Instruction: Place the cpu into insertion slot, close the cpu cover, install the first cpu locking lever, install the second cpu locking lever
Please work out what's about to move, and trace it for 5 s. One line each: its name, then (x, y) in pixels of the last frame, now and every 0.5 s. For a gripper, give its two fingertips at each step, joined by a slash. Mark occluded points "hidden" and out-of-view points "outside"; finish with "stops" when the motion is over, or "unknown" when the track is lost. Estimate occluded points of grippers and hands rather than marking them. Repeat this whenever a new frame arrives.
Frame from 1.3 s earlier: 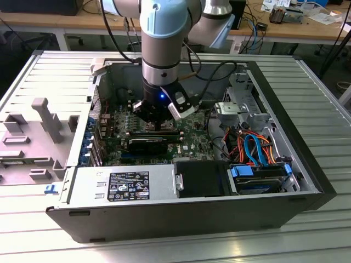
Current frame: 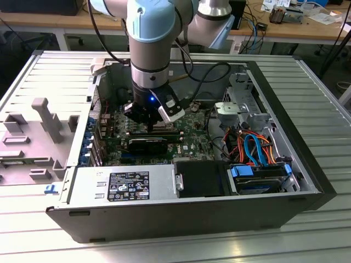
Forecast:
gripper: (150, 129)/(150, 129) (150, 129)/(150, 129) (150, 129)/(150, 130) (149, 129)/(149, 129) (147, 131)/(147, 131) (144, 131)/(144, 131) stops

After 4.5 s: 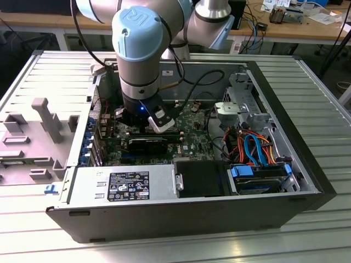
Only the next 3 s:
gripper: (143, 130)/(143, 130) (143, 130)/(143, 130) (143, 131)/(143, 131) (143, 131)/(143, 131) (143, 130)/(143, 130) (144, 129)/(144, 129) (153, 128)/(153, 128)

